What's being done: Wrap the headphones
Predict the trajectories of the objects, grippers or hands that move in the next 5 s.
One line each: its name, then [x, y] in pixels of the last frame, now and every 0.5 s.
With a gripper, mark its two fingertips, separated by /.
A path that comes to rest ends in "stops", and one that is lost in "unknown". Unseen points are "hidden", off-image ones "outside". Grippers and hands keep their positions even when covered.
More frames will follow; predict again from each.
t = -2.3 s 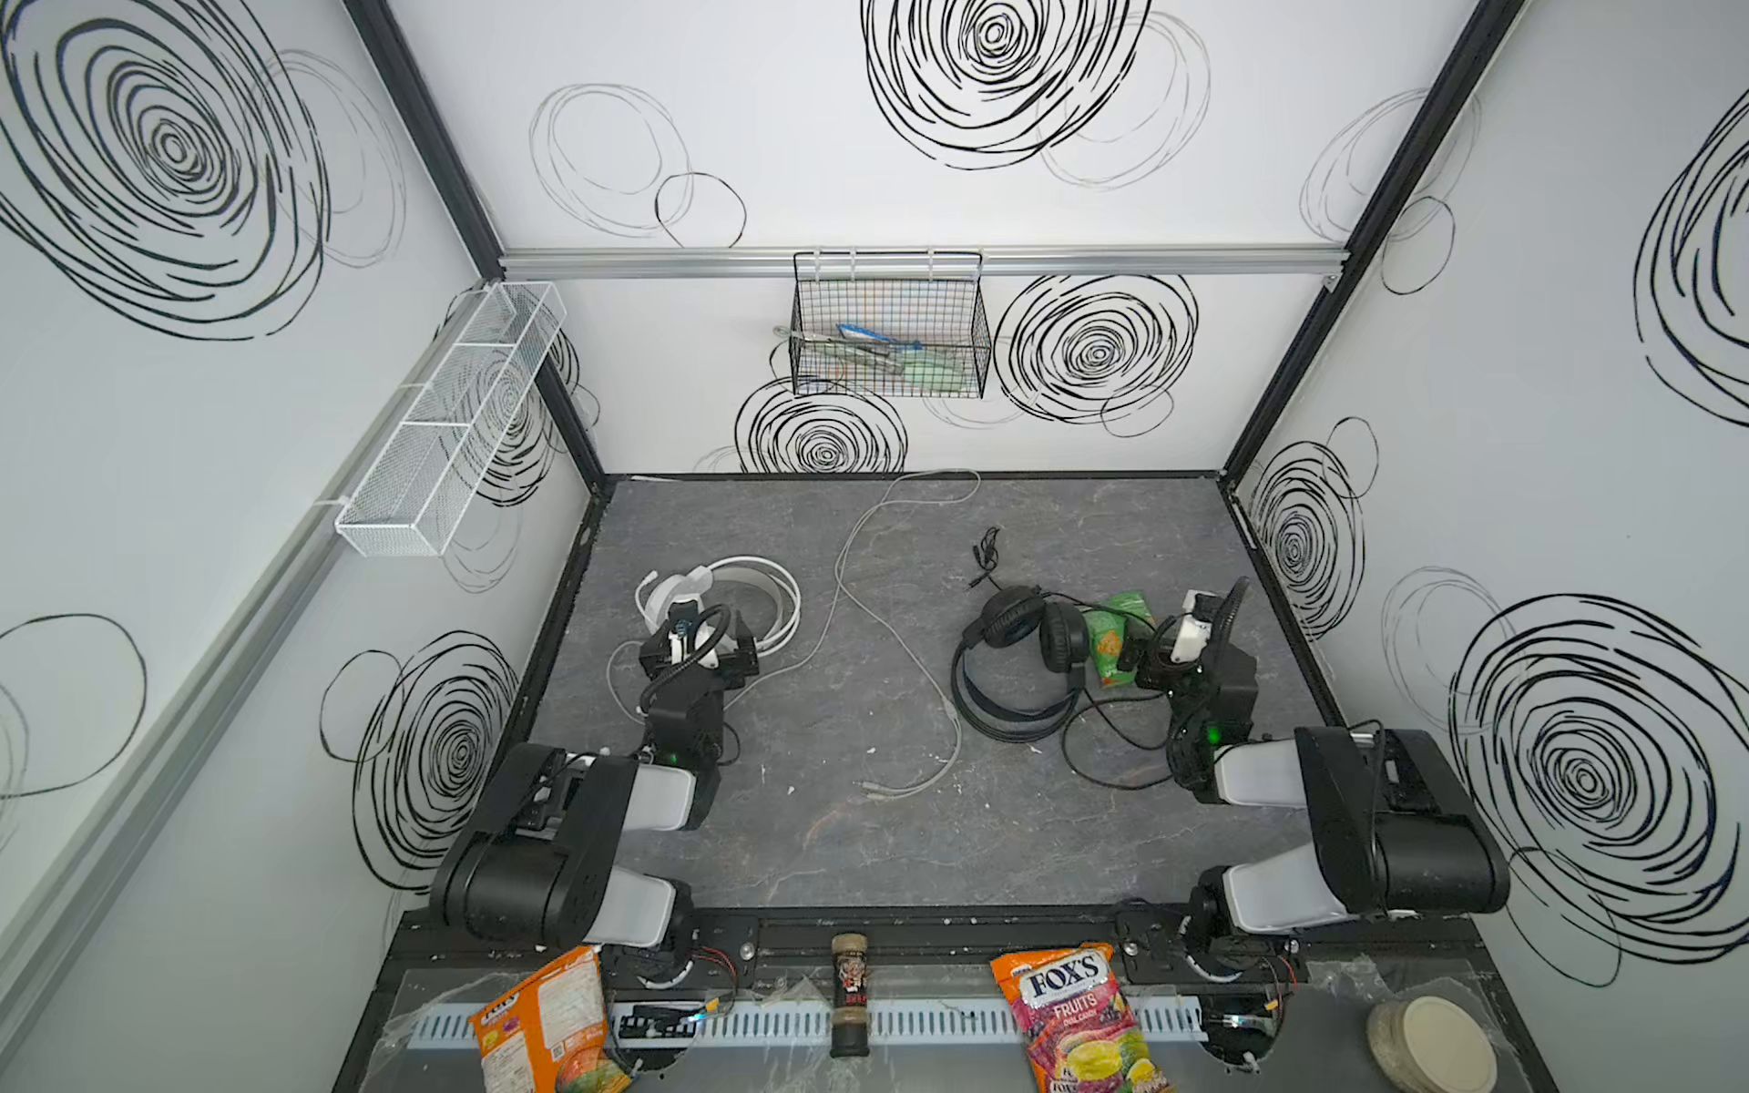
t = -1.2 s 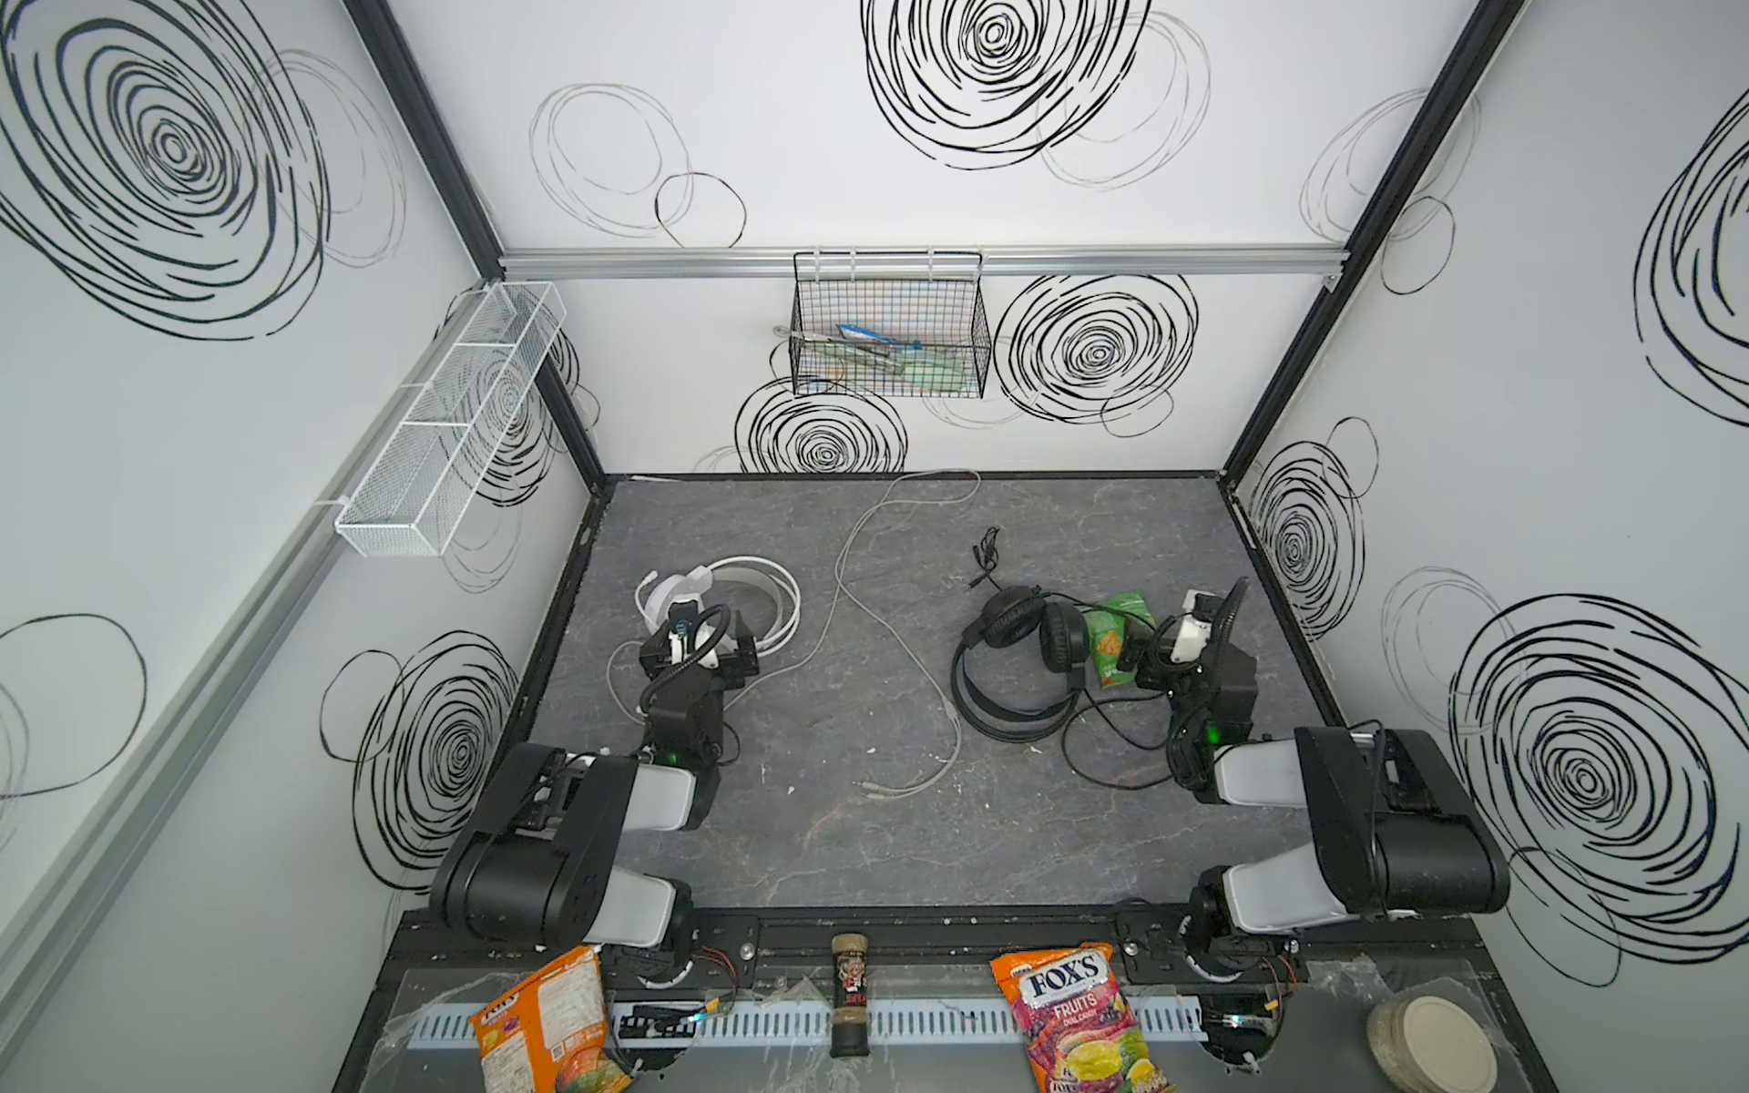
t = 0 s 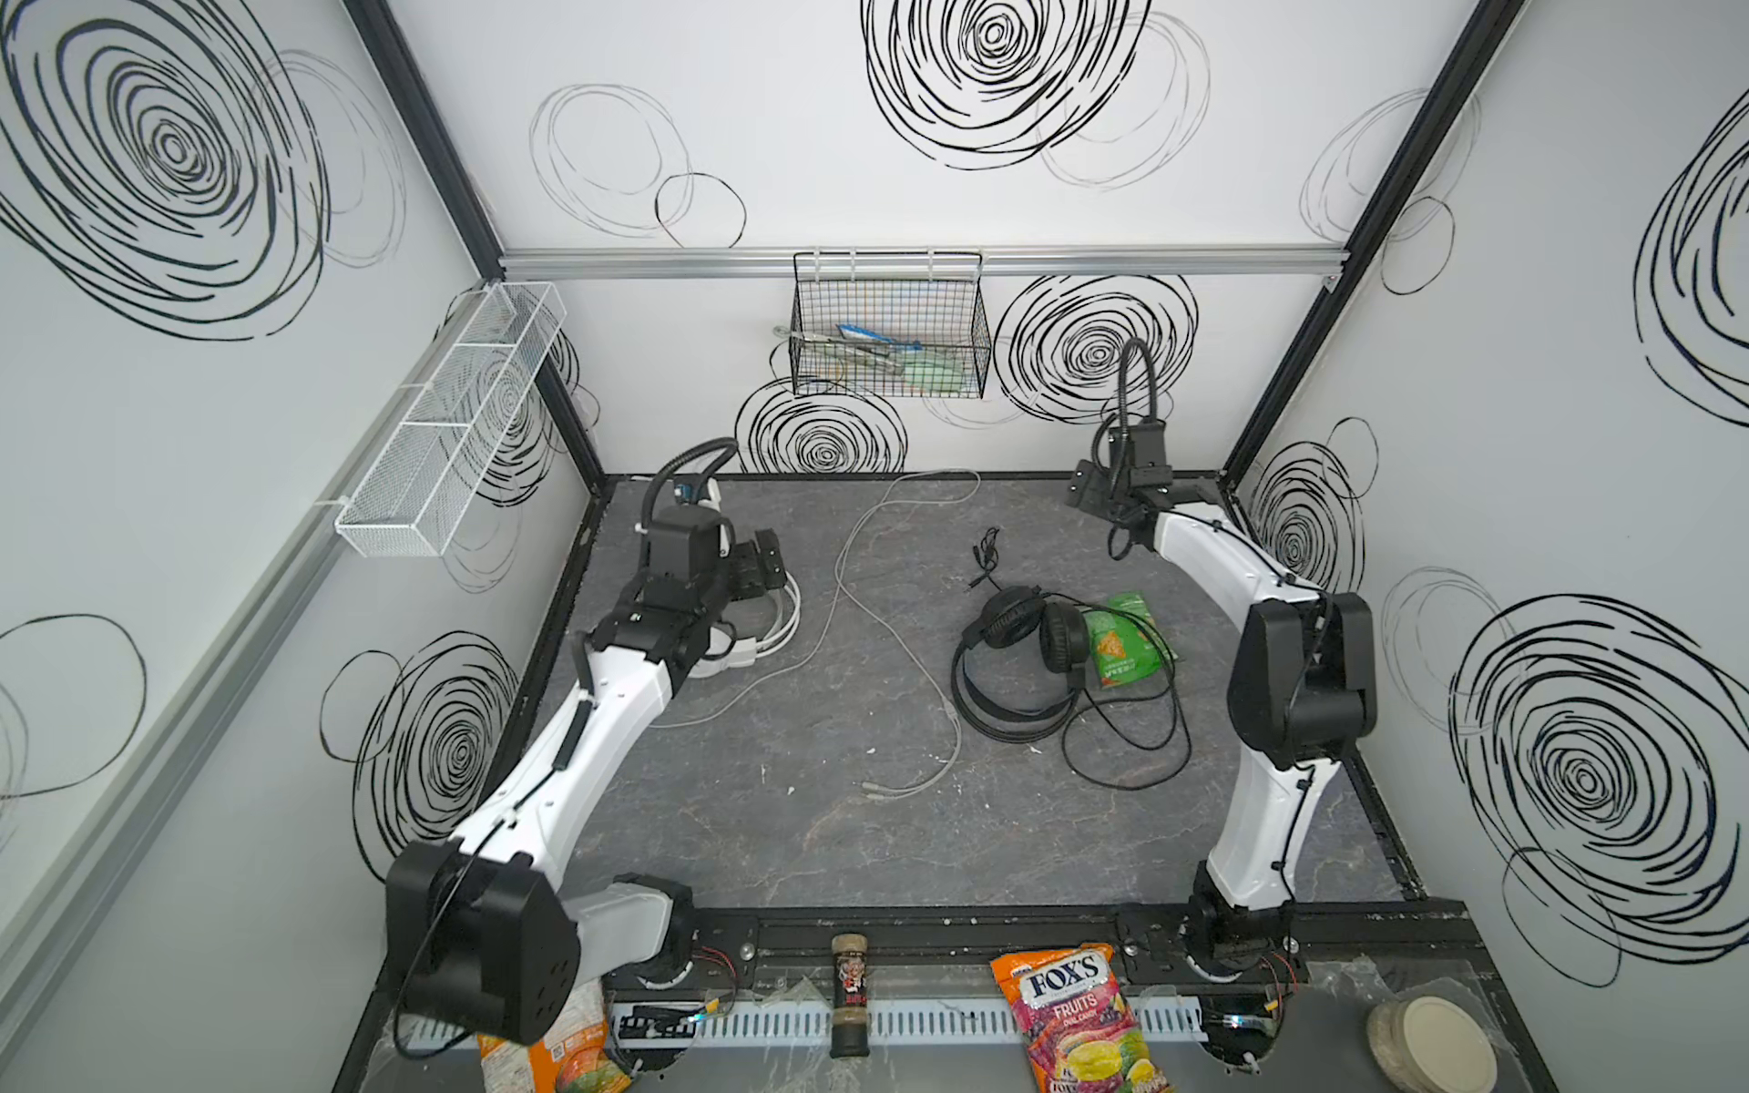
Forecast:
white wired headphones: [719, 609] [719, 609] [719, 614] [741, 619] [768, 625] [795, 630] [805, 628] [807, 620] [803, 607] [827, 574] [872, 578]
robot's left gripper: [713, 555]/[778, 543] [735, 575]/[795, 572] [771, 627]/[828, 621] [856, 636]/[912, 633] [814, 559]/[872, 549] [828, 571]/[891, 573] [844, 620]/[896, 622] [867, 620]/[883, 620] [858, 571]/[861, 571] [853, 511]/[856, 511] [901, 557]/[902, 557]
robot's right gripper: [1081, 480]/[1140, 498] [1024, 510]/[1080, 523] [1014, 507]/[1074, 510] [1021, 513]/[1080, 517] [1027, 510]/[1088, 514] [1028, 523]/[1089, 525] [1033, 525]/[1095, 524] [1031, 518]/[1093, 517] [1016, 519]/[1076, 511] [1050, 502]/[1110, 482] [990, 557]/[1038, 503]

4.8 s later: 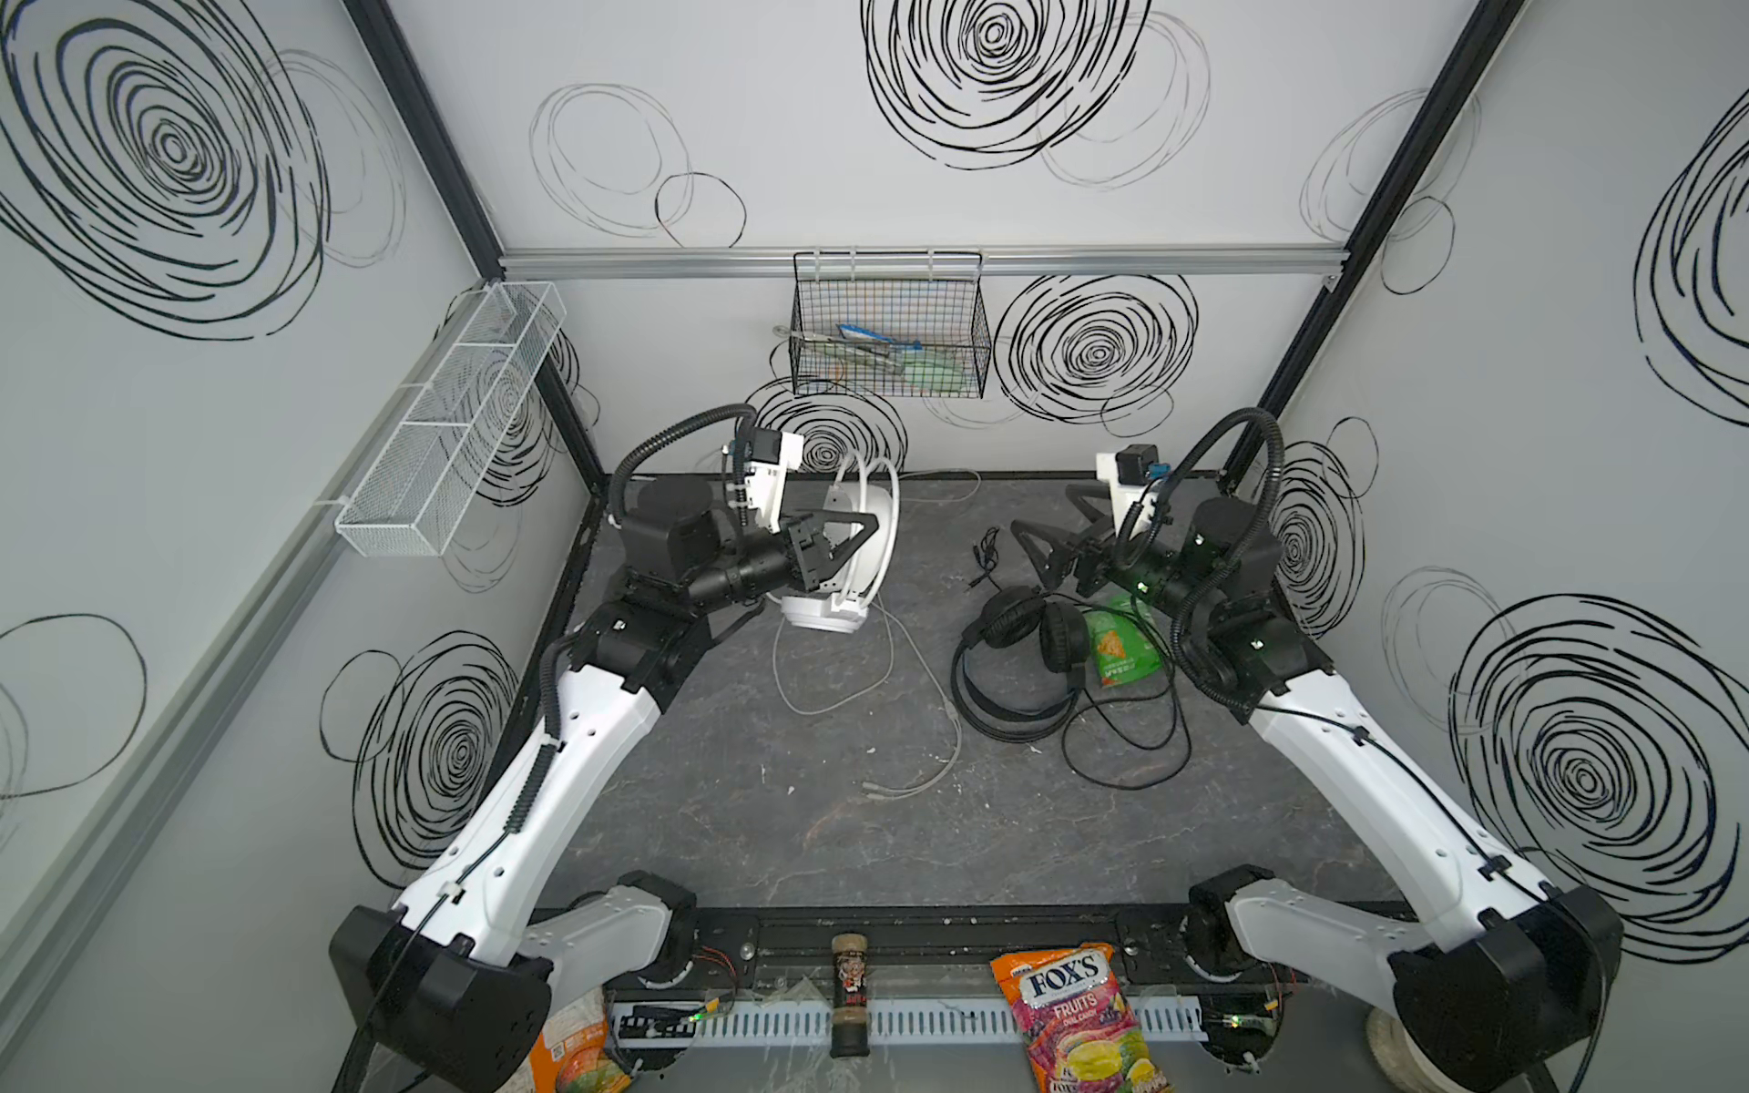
white wired headphones: [842, 555] [908, 606] [934, 625] [942, 630] [952, 618] [969, 579] [972, 573] [970, 576] [963, 577] [951, 579] [926, 581]
robot's left gripper: [875, 523]/[876, 523] [925, 578]/[925, 579] [948, 599]/[949, 600] [954, 606]/[954, 606] [950, 586]/[956, 589] [863, 496]/[929, 511] [917, 545]/[990, 596] [913, 515]/[971, 551] [918, 516]/[944, 532] [886, 510]/[895, 515] [857, 523]/[862, 524]
robot's right gripper: [1011, 525]/[1063, 490] [973, 574]/[1017, 512] [961, 576]/[1001, 513] [959, 567]/[979, 535] [981, 542]/[985, 537] [1019, 519]/[1022, 516] [1023, 519]/[1026, 517] [1018, 529]/[1021, 528] [1013, 535]/[1016, 533] [993, 534]/[1012, 520] [959, 545]/[991, 512]

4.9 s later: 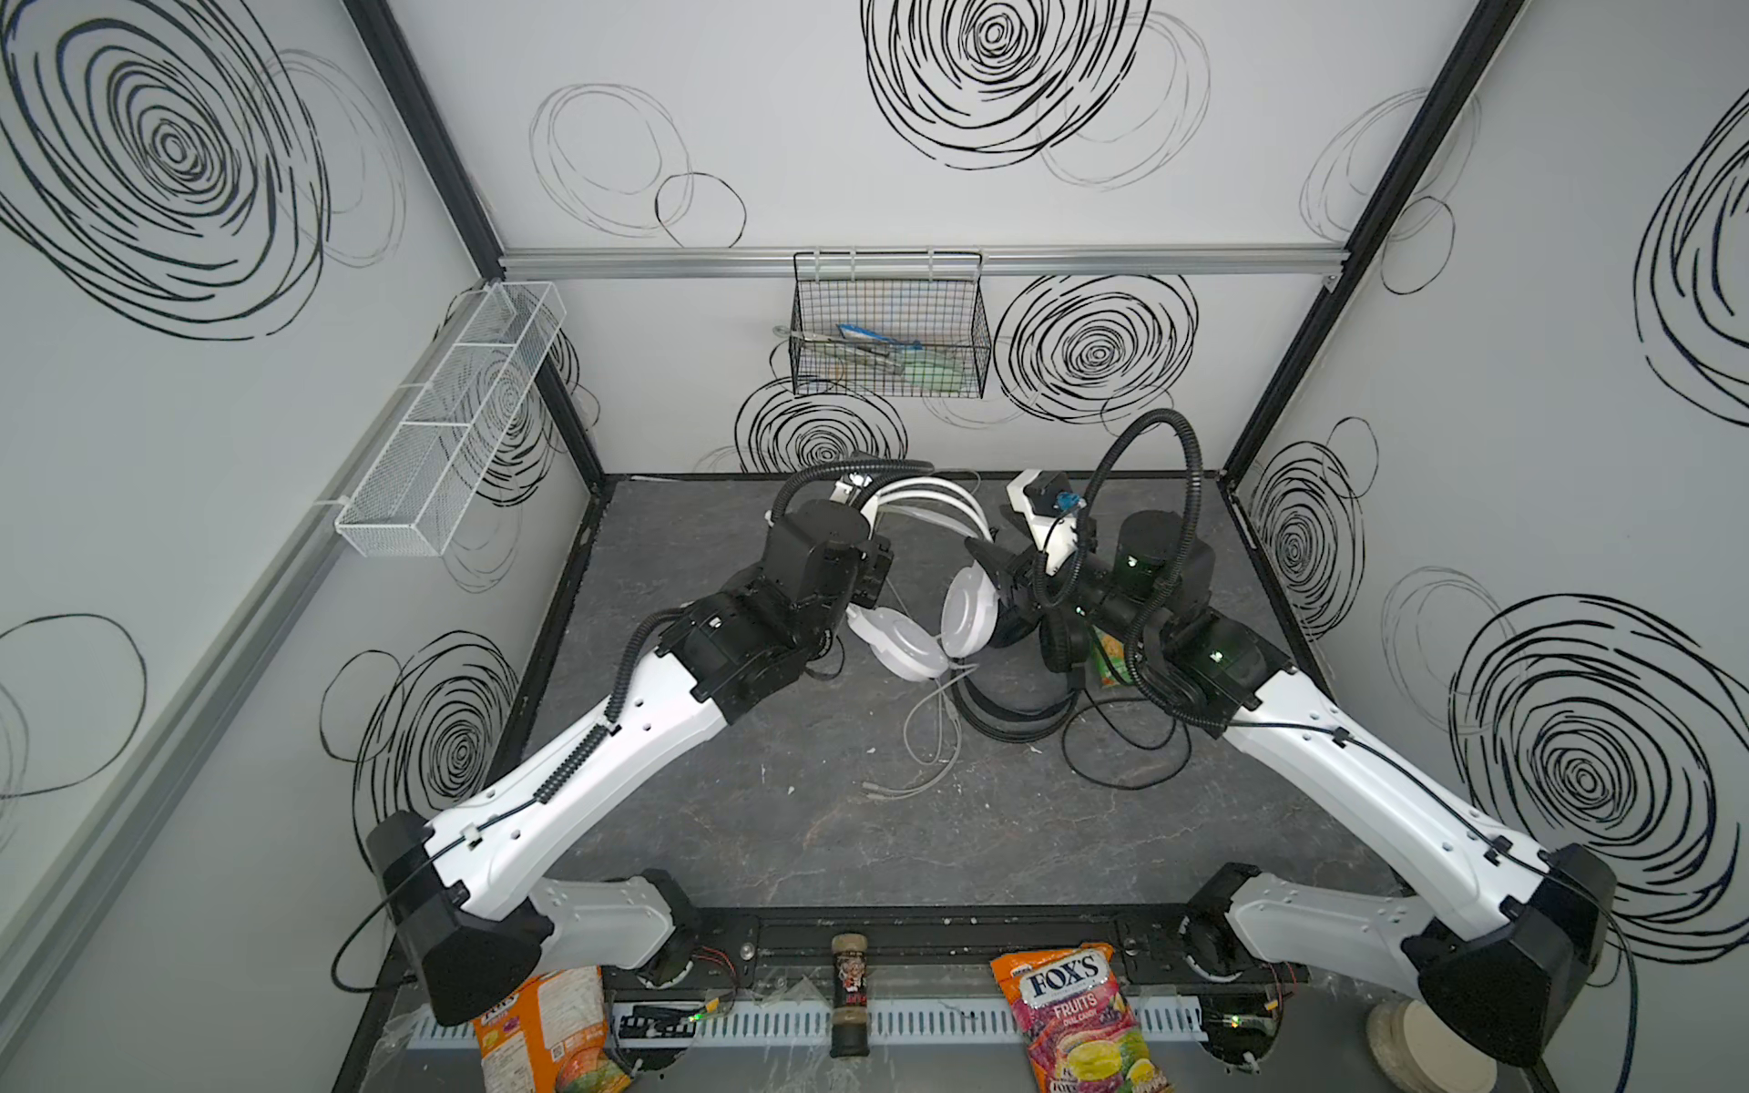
white wired headphones: [924, 579] [935, 587] [948, 596] [960, 600] [962, 601] [964, 599] [903, 574] [825, 522] [807, 513] [816, 509] [819, 483]
robot's left gripper: [856, 516]/[862, 518] [862, 537]/[867, 539] [822, 528]/[900, 554] [870, 520]/[923, 547] [862, 524]/[921, 552] [884, 538]/[902, 547] [828, 529]/[833, 530] [714, 497]/[719, 497] [706, 511]/[710, 510] [727, 504]/[731, 502] [735, 490]/[739, 489]
robot's right gripper: [966, 541]/[998, 511] [951, 527]/[973, 506] [958, 528]/[967, 520] [961, 537]/[970, 529] [972, 536]/[981, 529] [971, 535]/[980, 528] [974, 527]/[1024, 487] [1024, 554]/[1073, 514] [971, 617]/[1008, 573] [944, 623]/[978, 582] [942, 617]/[976, 576]

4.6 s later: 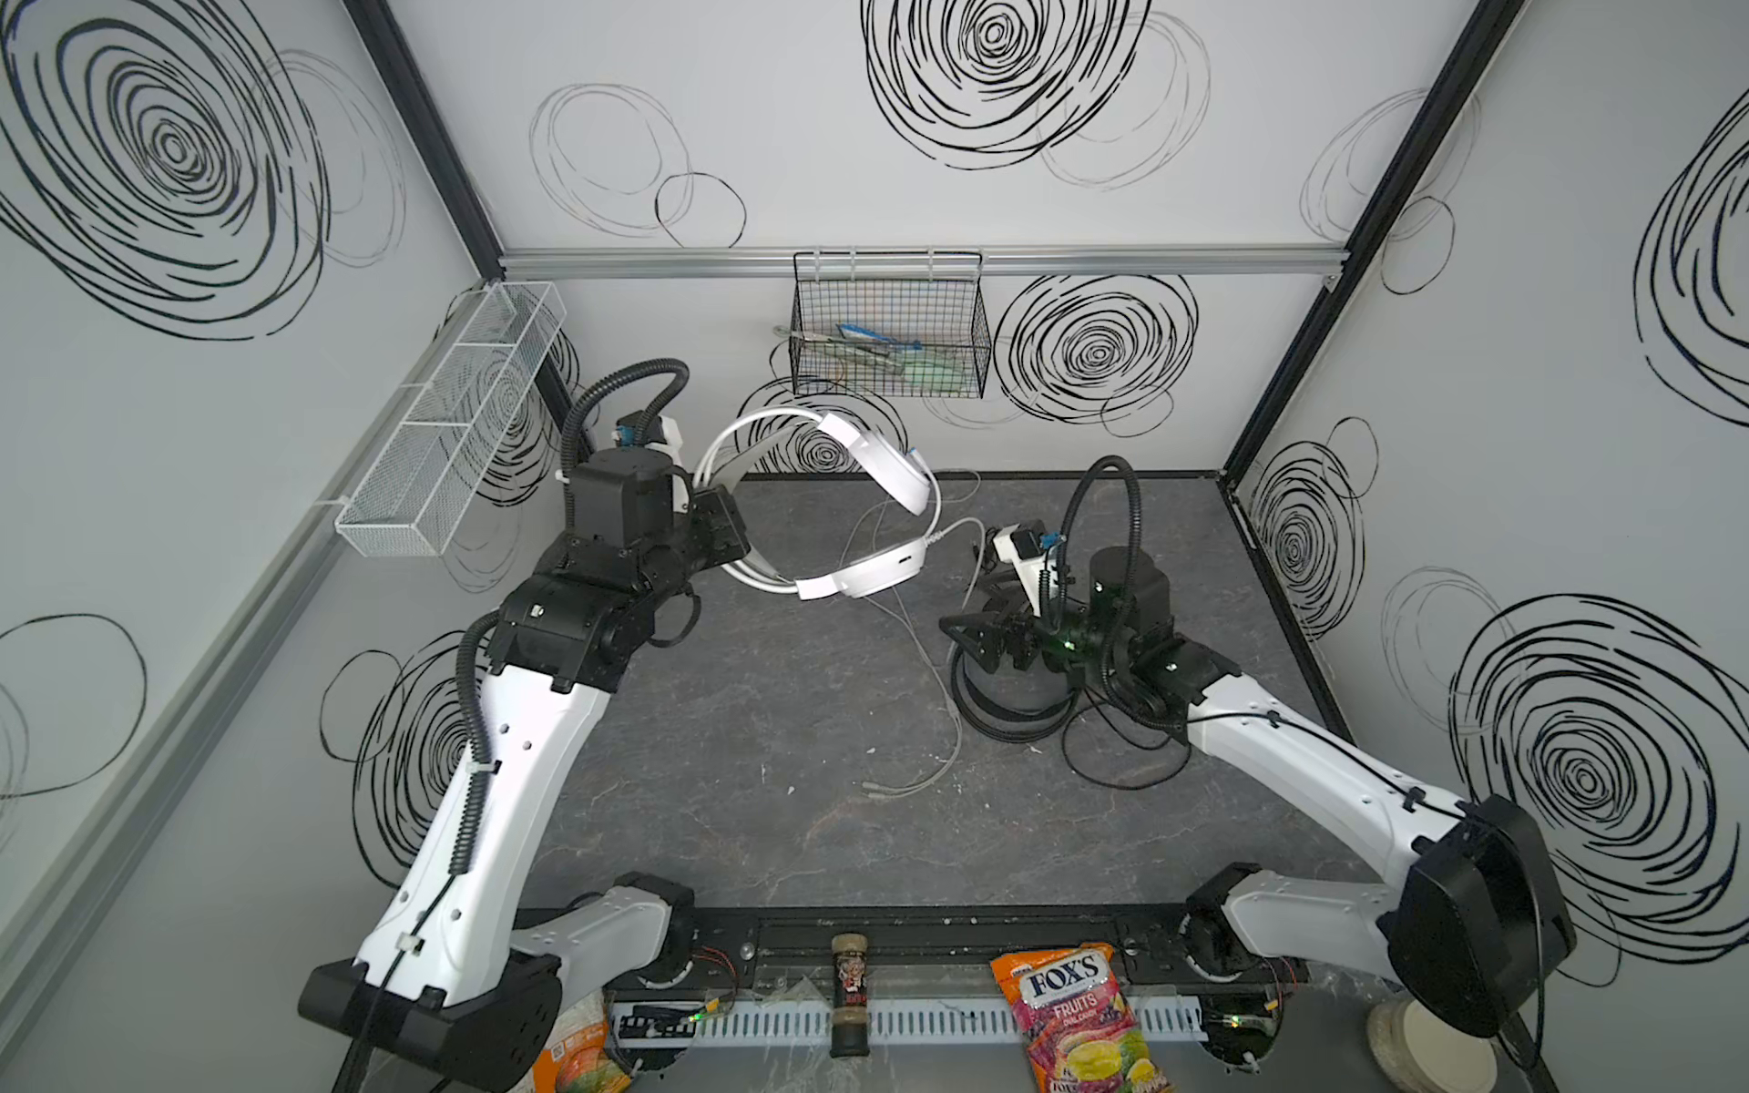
white wired headphones: [817, 508] [820, 477] [822, 446] [818, 409] [808, 384] [806, 380] [804, 377] [773, 382] [766, 477] [755, 530] [813, 580]
robot's left gripper: [729, 503]/[733, 502] [735, 486]/[739, 484] [726, 450]/[729, 448] [733, 424]/[736, 422] [720, 397]/[723, 395] [725, 393]/[728, 390] [724, 389]/[726, 387] [694, 401]/[696, 399] [675, 488]/[678, 486] [653, 536]/[658, 534] [717, 566]/[722, 565]
robot's right gripper: [941, 623]/[975, 583] [945, 615]/[979, 572] [942, 598]/[975, 555] [939, 595]/[968, 554] [939, 592]/[965, 552] [928, 592]/[949, 559] [939, 578]/[941, 574] [1009, 536]/[1010, 536] [1051, 478]/[1052, 477] [1023, 453]/[1024, 453] [1013, 382]/[1014, 381]

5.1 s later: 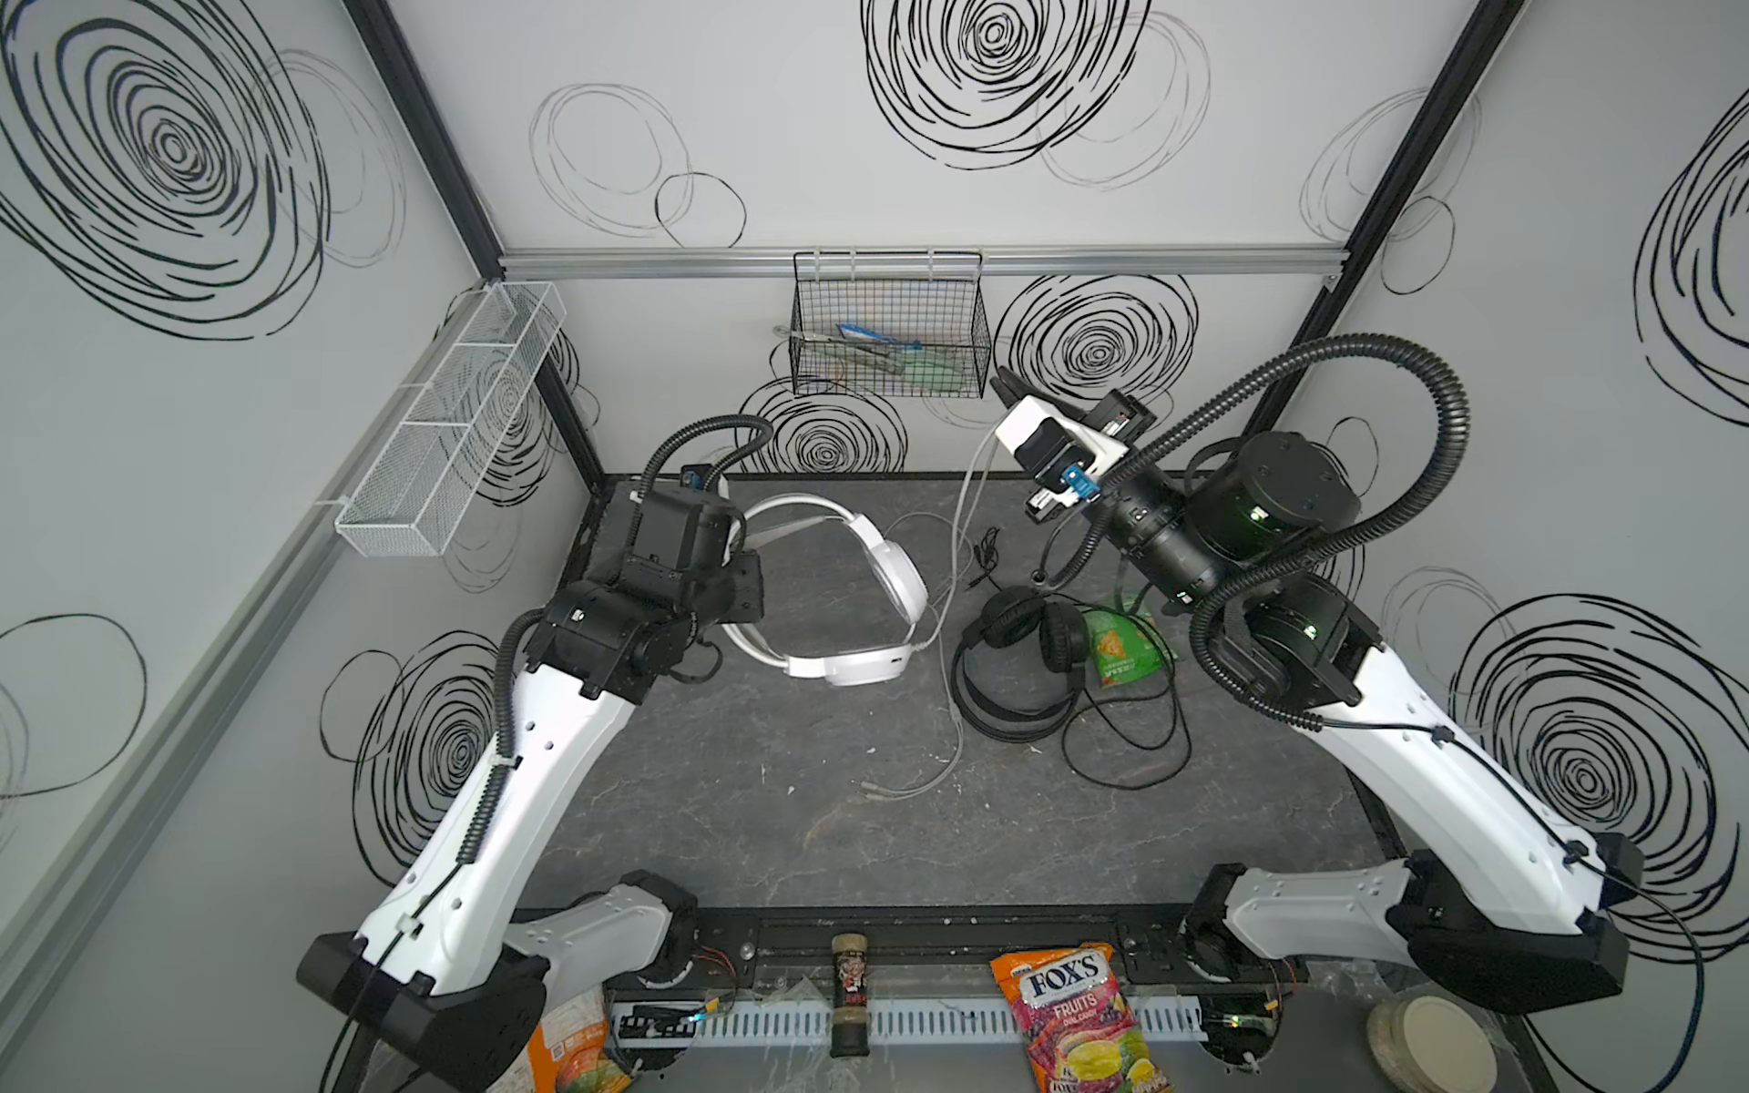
white wired headphones: [828, 590] [910, 656] [976, 718] [998, 764] [1006, 753] [1018, 691] [1035, 617] [1038, 551] [1030, 535] [981, 463] [881, 340]
robot's left gripper: [732, 569]/[737, 569] [813, 606]/[817, 607] [904, 630]/[908, 632] [946, 643]/[949, 647] [952, 612]/[954, 616] [929, 531]/[932, 534] [961, 476]/[965, 479] [931, 424]/[935, 425] [921, 410]/[924, 411] [901, 392]/[904, 392] [757, 317]/[760, 315]
robot's right gripper: [995, 376]/[996, 375] [963, 363]/[964, 362] [932, 376]/[934, 375] [967, 379]/[975, 370] [984, 399]/[1006, 377] [953, 445]/[971, 427] [935, 473]/[957, 449] [911, 512]/[930, 488] [909, 555]/[924, 535] [915, 579]/[916, 577] [883, 638]/[883, 638]

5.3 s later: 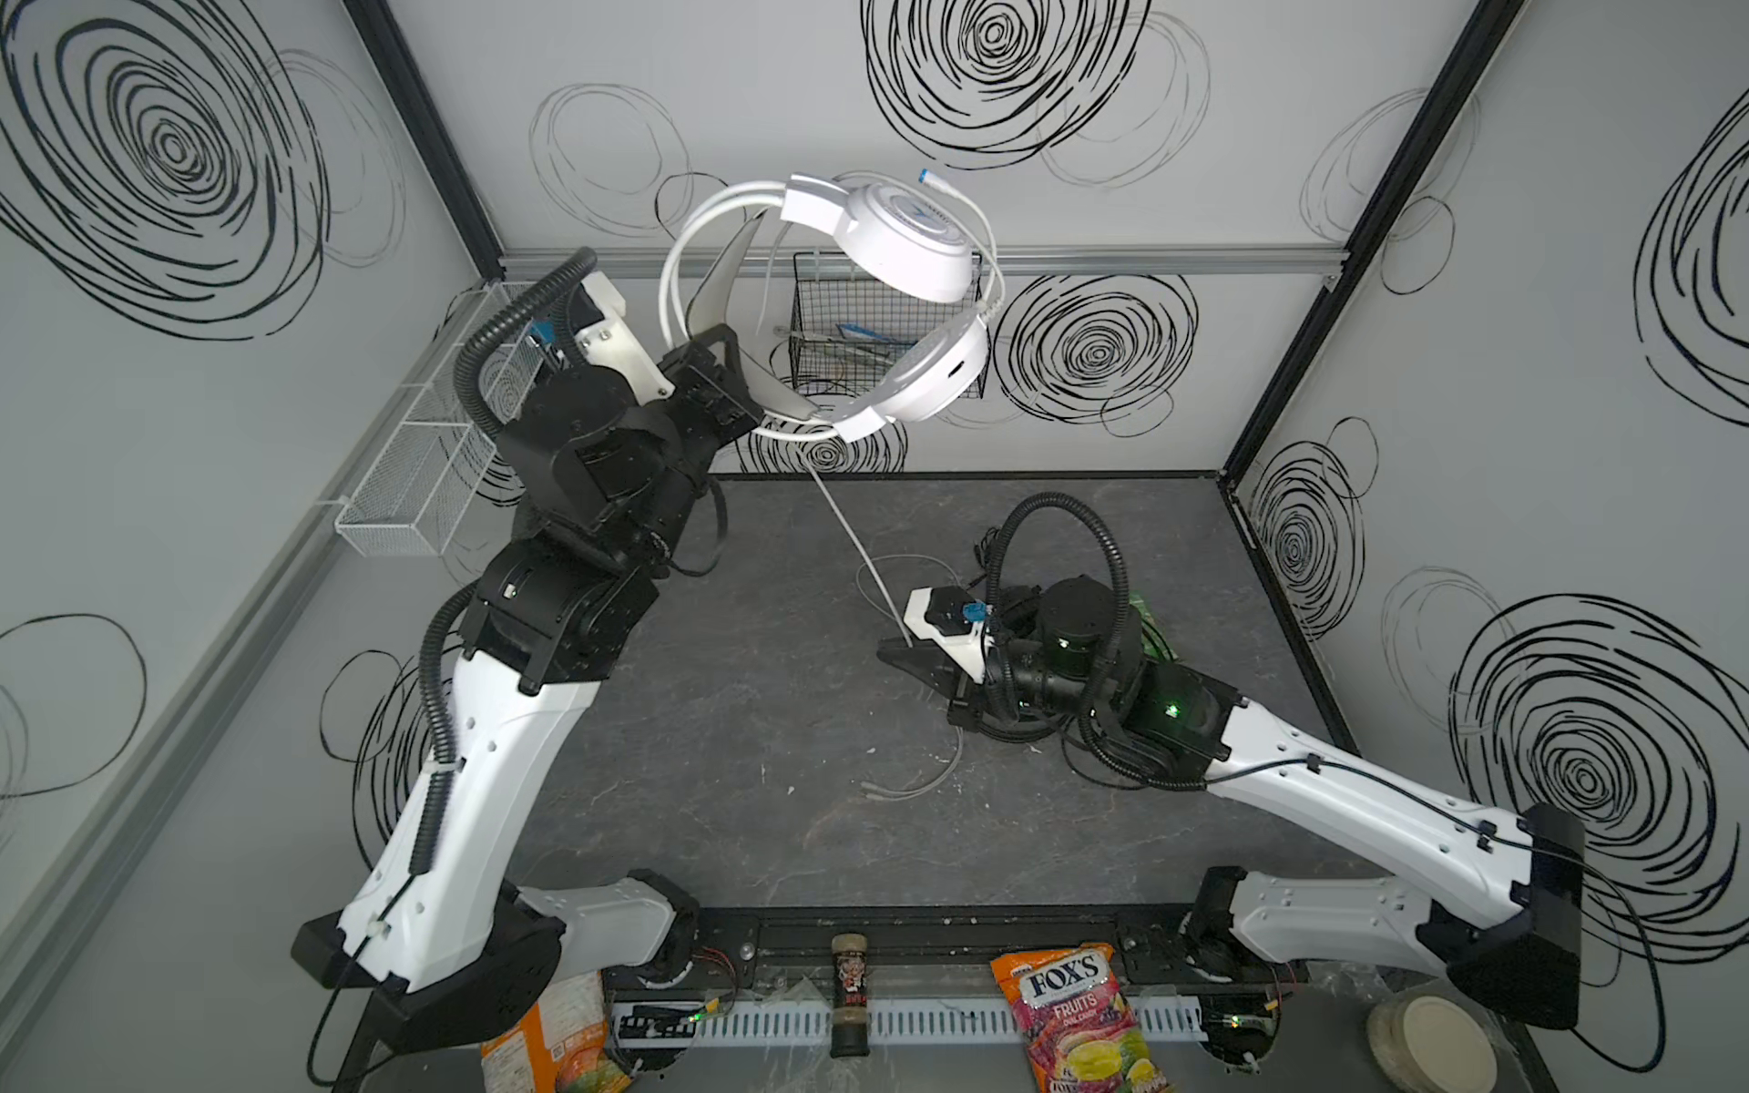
white wired headphones: [836, 309] [872, 437] [869, 574] [885, 623] [918, 700] [926, 730] [941, 696] [944, 650] [943, 626] stops
robot's left gripper: [725, 334]/[729, 331] [761, 417]/[765, 417] [789, 529]/[794, 530] [813, 561]/[817, 563] [845, 614]/[849, 615] [864, 628]/[867, 630] [875, 589]/[878, 591] [874, 534]/[877, 536] [861, 539]/[865, 541] stops
robot's right gripper: [878, 654]/[879, 653] [901, 569]/[901, 568] [918, 497]/[919, 496] [984, 456]/[985, 455] [1007, 446]/[1007, 445] [1049, 415]/[1050, 415] [1069, 418]/[1070, 418] [1033, 474]/[1034, 473] [1094, 391]/[1095, 391] [1131, 343]/[1132, 342] [1141, 336]/[1142, 335]

